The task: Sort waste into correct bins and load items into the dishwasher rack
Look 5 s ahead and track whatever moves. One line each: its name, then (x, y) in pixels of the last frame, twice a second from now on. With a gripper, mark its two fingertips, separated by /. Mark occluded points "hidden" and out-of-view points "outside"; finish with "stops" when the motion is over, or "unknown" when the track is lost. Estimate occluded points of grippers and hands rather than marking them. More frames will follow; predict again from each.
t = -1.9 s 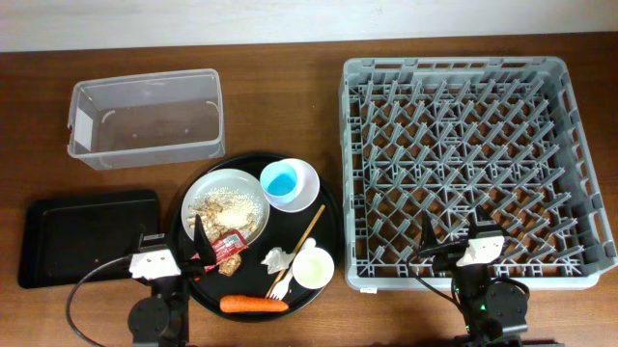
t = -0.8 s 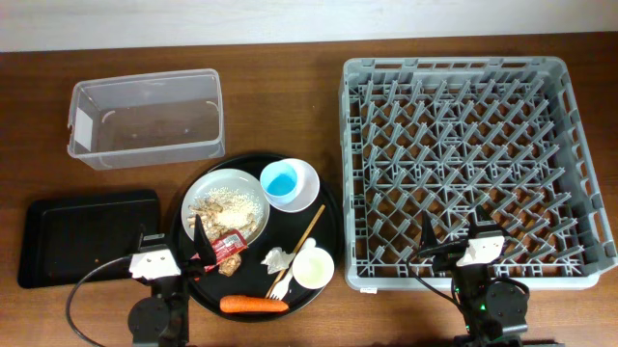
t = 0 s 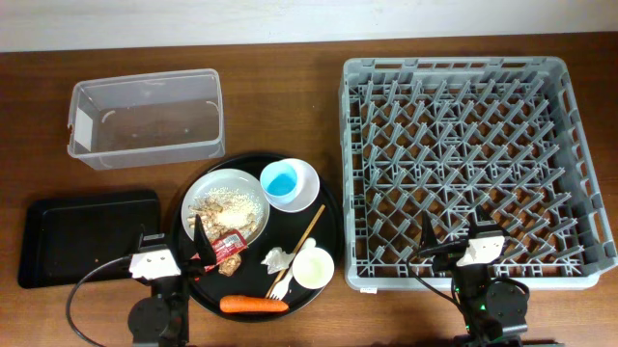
robot's left gripper: (141, 226)/(193, 217) (151, 230)/(202, 224) (147, 217)/(201, 212) (174, 247)/(223, 238) (190, 265)/(236, 252) (205, 277)/(239, 268) (208, 276)/(235, 269) (197, 244)/(231, 239) (205, 255)/(236, 251) (207, 255)/(237, 251) (202, 246)/(237, 243)
robot's right gripper: (426, 213)/(476, 207) (425, 219)/(474, 214) (433, 218)/(486, 213) (418, 218)/(467, 213) (418, 220)/(466, 217) stops

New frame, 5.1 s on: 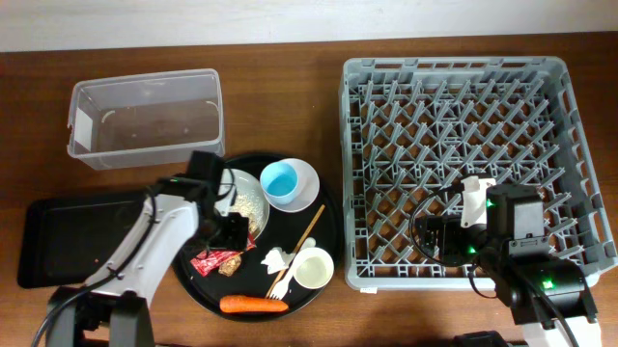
red wrapper: (223, 255) (225, 256) (226, 257) (229, 264) (228, 252) (197, 160) (192, 123) (196, 120) (201, 123) stops
robot's left gripper: (208, 244)/(243, 245) (210, 240)/(246, 245) (216, 242)/(244, 247) (222, 250)/(238, 253) (229, 235)/(229, 235) (197, 134)/(197, 134) (175, 93)/(178, 93) (179, 149)/(208, 145) (235, 226)/(262, 225) (249, 252)/(276, 250) (262, 251)/(289, 254)
robot's right gripper: (418, 223)/(466, 220) (418, 223)/(466, 220) (418, 223)/(466, 220) (418, 223)/(466, 220) (418, 223)/(466, 220) (418, 225)/(466, 222) (418, 229)/(467, 225) (419, 229)/(467, 226) (419, 233)/(467, 230) stops

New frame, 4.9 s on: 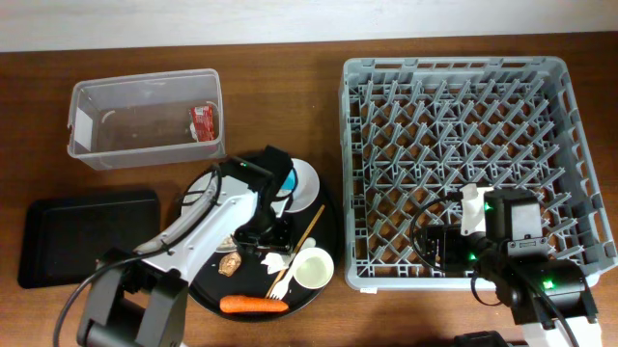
crumpled white tissue: (277, 259) (277, 259) (277, 259) (277, 261) (277, 262) hidden hidden hidden (161, 127) stops
robot's left gripper: (262, 251)/(289, 254) (262, 255)/(288, 260) (269, 260)/(283, 263) (278, 262)/(283, 264) (272, 259)/(272, 259) (206, 135)/(206, 135) (173, 108)/(191, 103) (176, 114)/(197, 108) (246, 167)/(265, 165) (253, 183)/(271, 182) (263, 180)/(263, 179)
robot's right gripper: (419, 235)/(467, 232) (419, 235)/(467, 232) (419, 235)/(467, 232) (419, 235)/(467, 232) (419, 235)/(467, 232) (418, 237)/(467, 233) (418, 237)/(467, 234) (417, 238)/(464, 235) (411, 241)/(457, 238) stops

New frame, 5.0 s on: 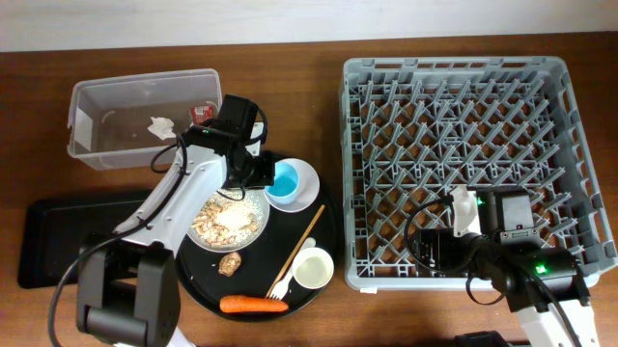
blue cup: (281, 182) (282, 161) (305, 149) (337, 155) (348, 158) (353, 162) (353, 166) (352, 170) stops
robot's left gripper: (263, 180)/(263, 179) (260, 184)/(260, 184) (279, 140)/(279, 140) (315, 155)/(315, 155) (322, 159)/(322, 159) (328, 163)/(328, 163) (329, 163)/(329, 163) (330, 160)/(330, 160) stops
robot's right gripper: (411, 244)/(457, 241) (410, 244)/(456, 241) (370, 190)/(400, 157) (360, 203)/(369, 160) (363, 199)/(373, 156) (361, 189)/(380, 152) (366, 212)/(366, 159) (363, 210)/(362, 166) (363, 205)/(363, 168) (362, 195)/(364, 166) (361, 189)/(365, 165)

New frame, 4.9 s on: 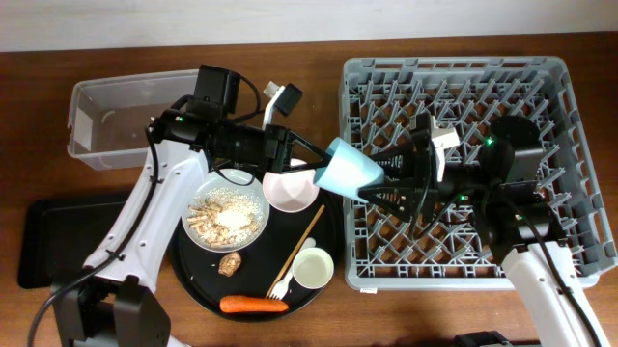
blue cup: (349, 172) (365, 178) (455, 194) (544, 210) (548, 218) (551, 221) (553, 221) (549, 222) (543, 223) stops
robot's left gripper: (329, 159)/(330, 159) (294, 171)/(303, 170) (244, 169)/(257, 169) (240, 170)/(253, 170) (239, 172)/(253, 172) (239, 172)/(253, 172) (239, 172)/(253, 172) (239, 173)/(252, 173) (239, 173)/(252, 173) (243, 192)/(264, 191) (272, 243)/(296, 249)
robot's right gripper: (362, 191)/(364, 165) (367, 184)/(380, 173) (457, 194)/(486, 196) (536, 207)/(568, 223) (541, 212)/(572, 230) (548, 216)/(578, 237) (540, 215)/(570, 238) (550, 199)/(580, 222) (528, 205)/(569, 238) (478, 170)/(520, 188) (435, 187)/(479, 189)

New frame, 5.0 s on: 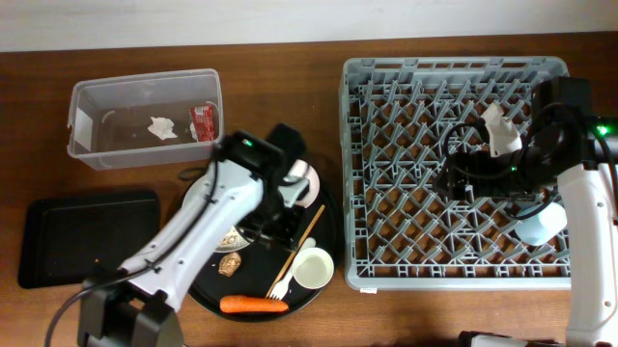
cream white cup: (313, 267) (313, 267) (308, 245) (311, 193) (322, 135) (321, 136) (326, 134) (329, 134) (332, 135) (331, 135) (327, 136)
robot's left gripper: (272, 243)/(296, 249) (282, 263)/(301, 269) (292, 265)/(292, 265) (289, 177)/(289, 177) (302, 137)/(302, 137) (303, 141)/(303, 141) (303, 136)/(303, 136) (310, 143)/(310, 143) stops
robot's right gripper: (435, 187)/(479, 189) (436, 187)/(480, 190) (436, 187)/(481, 190) (429, 186)/(471, 186) (365, 172)/(381, 143) (337, 173)/(346, 131) (334, 167)/(345, 123) (329, 166)/(344, 120) (332, 176)/(341, 129) (331, 173)/(338, 123) (334, 164)/(338, 133)

